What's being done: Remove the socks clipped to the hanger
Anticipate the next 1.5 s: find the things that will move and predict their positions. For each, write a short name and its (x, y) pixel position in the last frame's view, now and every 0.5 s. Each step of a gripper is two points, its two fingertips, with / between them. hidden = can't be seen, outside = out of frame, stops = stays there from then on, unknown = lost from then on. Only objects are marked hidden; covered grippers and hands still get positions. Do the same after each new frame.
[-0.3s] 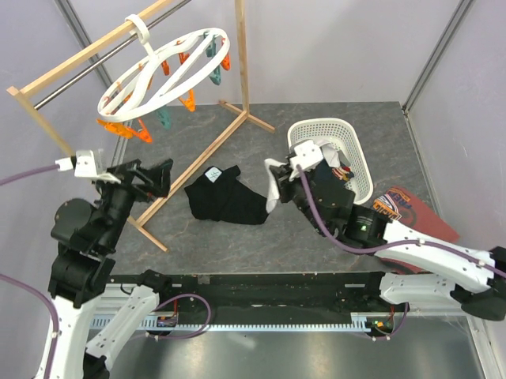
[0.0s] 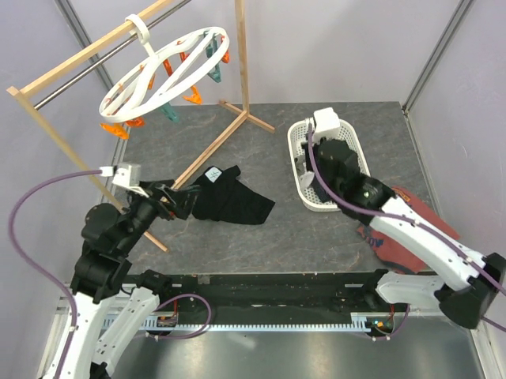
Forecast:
white sock: (308, 171) (320, 165) stops
robot's left gripper: (175, 180)/(198, 185) (204, 186)/(221, 199) (208, 177)/(224, 193) (202, 173)/(218, 191)
robot's right gripper: (310, 143)/(311, 142) (323, 140)/(339, 137) (318, 135)/(349, 134) (327, 163)/(352, 162)

